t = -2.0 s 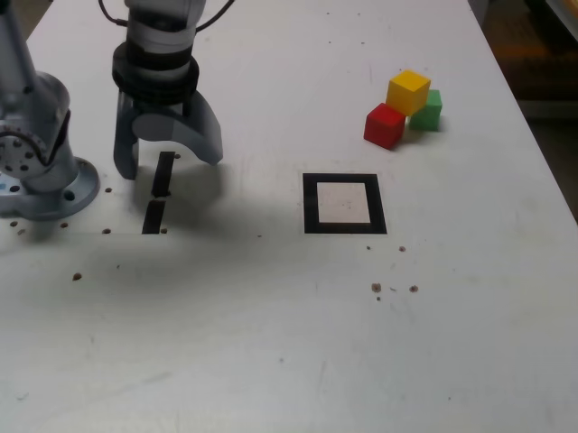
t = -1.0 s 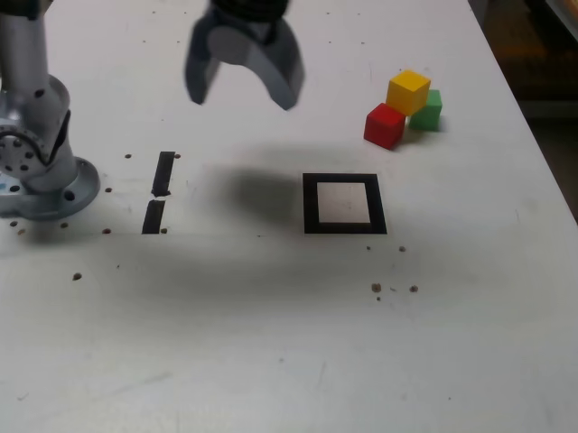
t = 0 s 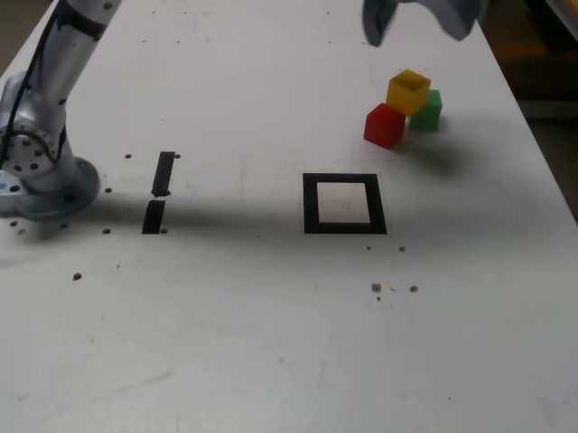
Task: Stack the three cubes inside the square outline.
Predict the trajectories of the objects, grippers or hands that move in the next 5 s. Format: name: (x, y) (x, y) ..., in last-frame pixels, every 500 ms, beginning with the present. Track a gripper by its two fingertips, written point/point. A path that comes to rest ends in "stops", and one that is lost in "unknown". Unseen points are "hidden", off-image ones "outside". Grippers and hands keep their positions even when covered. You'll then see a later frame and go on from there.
yellow cube: (408, 93) (408, 93) (408, 93) (368, 91) (317, 89) (292, 107) stops
red cube: (385, 126) (385, 126) (385, 126) (385, 126) (385, 126) (385, 126) (385, 126) (385, 126) (385, 126) (380, 126) (363, 108)
gripper: (469, 60)/(393, 37) (442, 99)/(376, 70) (425, 117)/(385, 99) (408, 104)/(389, 96) (332, 91)/(313, 87) (310, 121)/(278, 115) (335, 102)/(268, 91) (420, 119)/(350, 95) (400, 145)/(342, 119) (387, 141)/(359, 130) (374, 125)/(354, 118)

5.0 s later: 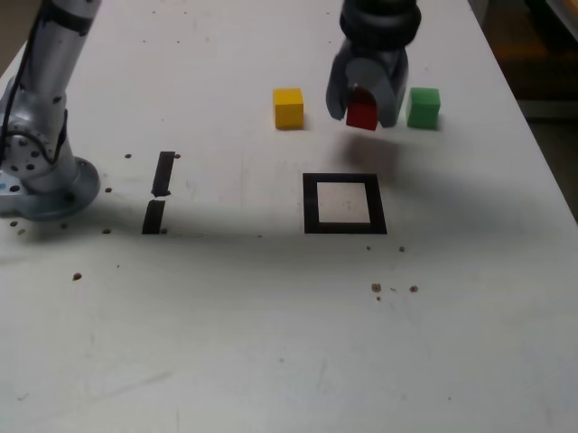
yellow cube: (288, 108) (288, 108) (288, 108) (288, 108) (288, 108) (288, 108) (288, 108) (288, 108) (297, 118) (307, 129) (319, 142)
red cube: (363, 108) (333, 144) (326, 167) (334, 180) (341, 193) stops
gripper: (374, 125)/(354, 118) (340, 152)/(317, 147) (337, 176)/(313, 173) (342, 197)/(319, 195) (372, 209)/(324, 204) (391, 182)/(311, 172) (330, 77)/(257, 71) (312, 115)/(260, 108) (295, 121)/(273, 119) (309, 73)/(287, 71) (328, 156)/(303, 149)

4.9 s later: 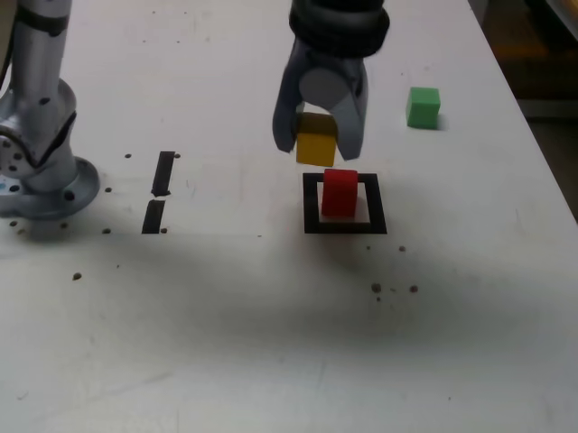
yellow cube: (316, 139) (330, 156) (335, 161) (337, 163) (340, 167) stops
green cube: (424, 108) (424, 108) (424, 108) (424, 108) (424, 108) (424, 108) (424, 108) (424, 108) (424, 108) (422, 108) (415, 93)
gripper: (323, 151)/(299, 144) (332, 168)/(308, 161) (341, 171)/(317, 166) (343, 175)/(320, 170) (351, 180)/(324, 175) (389, 183)/(312, 166) (422, 104)/(336, 86) (477, 84)/(404, 67) (455, 130)/(398, 111) (439, 128)/(414, 122) (414, 120)/(408, 118)

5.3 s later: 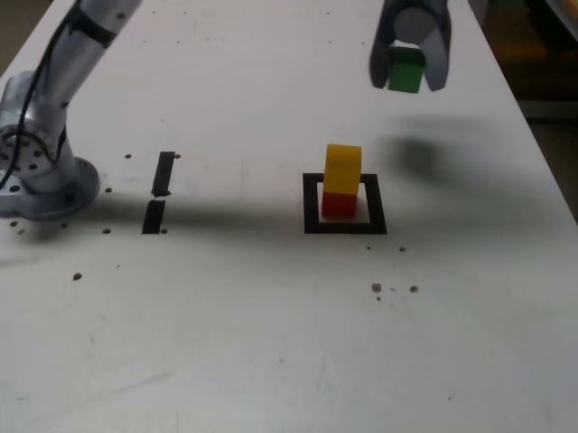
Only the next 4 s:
green cube: (406, 69) (358, 97) (325, 110) (334, 127) (342, 139) stops
gripper: (403, 86)/(396, 84) (333, 103)/(323, 101) (319, 123)/(310, 121) (326, 147)/(317, 146) (339, 154)/(326, 153) (352, 162)/(325, 159) (399, 167)/(317, 157) (372, 78)/(275, 72) (276, 93)/(186, 92)

